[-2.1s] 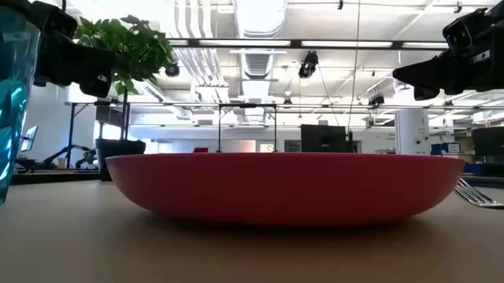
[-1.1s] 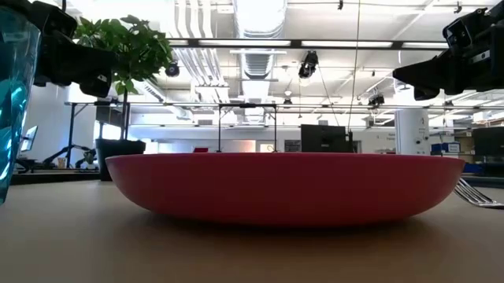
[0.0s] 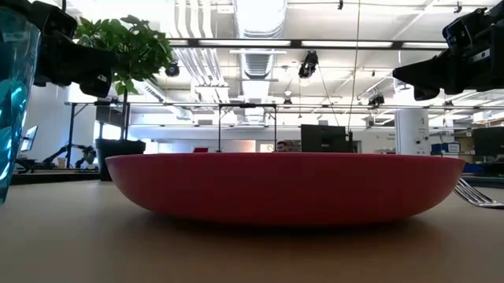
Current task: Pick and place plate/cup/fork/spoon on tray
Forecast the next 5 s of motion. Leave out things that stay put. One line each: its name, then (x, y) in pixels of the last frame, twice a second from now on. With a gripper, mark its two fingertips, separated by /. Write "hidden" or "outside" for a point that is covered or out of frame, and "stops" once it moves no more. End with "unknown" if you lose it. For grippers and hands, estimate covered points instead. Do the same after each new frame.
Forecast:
robot's left gripper: (113, 60)/(113, 60) (113, 60)/(113, 60) (117, 50)/(117, 50) outside outside stops
robot's right gripper: (396, 80)/(395, 80) (391, 45)/(390, 46) (394, 23)/(393, 24) outside (363, 14)/(367, 22) (330, 19)/(334, 25) (339, 15)/(343, 21) (394, 58)/(402, 60) (413, 99)/(424, 98) (430, 147)/(447, 146) (414, 156)/(430, 157)

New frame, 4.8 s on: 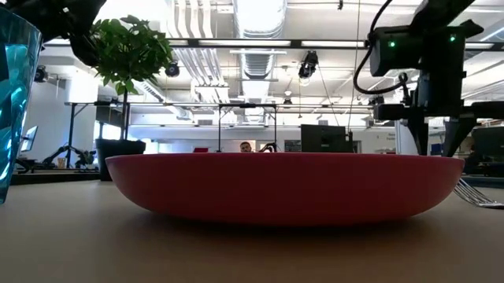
robot's right gripper: (419, 156)/(436, 157) (400, 161)/(415, 162) (409, 176)/(424, 176) (414, 191)/(416, 191) (408, 179)/(408, 179) (362, 128)/(362, 128) (326, 150)/(326, 150) (344, 177)/(344, 177) (341, 172)/(342, 172) (335, 167)/(339, 168) (364, 122)/(371, 122)

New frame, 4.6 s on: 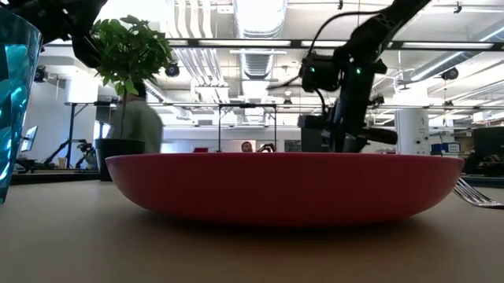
metal fork: (484, 198) (484, 198) (484, 198) (484, 198) (484, 198) (484, 198) (484, 186) (487, 156) (349, 108) (310, 128) (317, 158)
robot's right gripper: (330, 161)/(334, 162) (365, 110)/(373, 111) (446, 66)/(476, 69) outside outside outside outside (501, 134)/(501, 134) (344, 105)/(344, 105) (308, 126)/(308, 126) (326, 166)/(326, 166)

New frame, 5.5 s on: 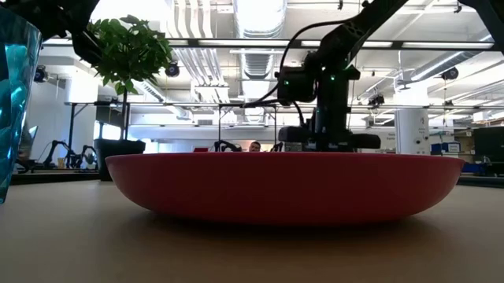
red plate: (285, 189) (285, 189) (285, 189) (285, 189) (285, 189) (285, 189) (285, 189) (279, 189) (239, 189) (180, 164) (234, 122)
robot's right gripper: (323, 177)/(323, 177) (328, 180)/(328, 180) (328, 180)/(328, 180) (324, 180)/(329, 180) (307, 158)/(314, 159) (298, 134)/(306, 137) (328, 132)/(343, 138) (326, 163)/(342, 169) (331, 189)/(332, 190) (276, 127)/(276, 127) (289, 101)/(289, 101)

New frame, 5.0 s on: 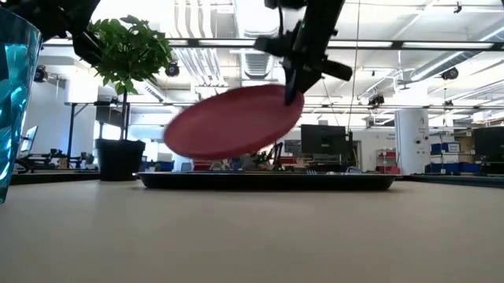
red plate: (234, 122) (251, 148) (250, 162) (250, 169) (250, 170) (254, 170) (247, 170) stops
robot's left gripper: outside outside outside outside outside outside outside (92, 6)/(92, 6) (57, 16)/outside (58, 64)/(44, 43) (52, 40)/(36, 16)
robot's right gripper: (289, 101)/(289, 101) (298, 130)/(298, 130) (302, 159)/(302, 159) (304, 169)/(305, 169) (303, 170)/(305, 170) (300, 170)/(307, 169) (274, 146)/(282, 146) (224, 65)/(231, 70) (226, 16)/(232, 22) outside/(248, 5) (249, 0)/(253, 7)

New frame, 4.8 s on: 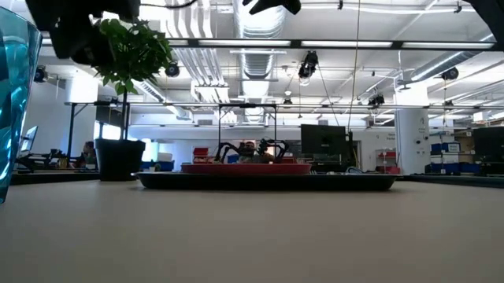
translucent blue cup: (13, 104) (13, 104) (13, 104) (48, 93) (139, 57) (192, 72) (206, 116) (190, 128) (191, 124) (189, 95) (187, 65)
robot's left gripper: (65, 55)/(50, 33) (31, 42)/(13, 17) (15, 90)/outside (29, 97)/(29, 96) (161, 31)/(161, 31) (178, 59)/(178, 59) (198, 99)/(198, 99) (185, 109)/(185, 109) (186, 105)/(186, 105) (187, 57)/(187, 57) (177, 53)/(177, 53)
robot's right gripper: (249, 0)/(253, 7) (248, 1)/(253, 8) outside/(251, 5) outside/(250, 5) outside/(250, 5) outside/(255, 0) outside outside/(268, 0) (288, 15)/(291, 20) (321, 80)/(321, 80) (326, 89)/(326, 89)

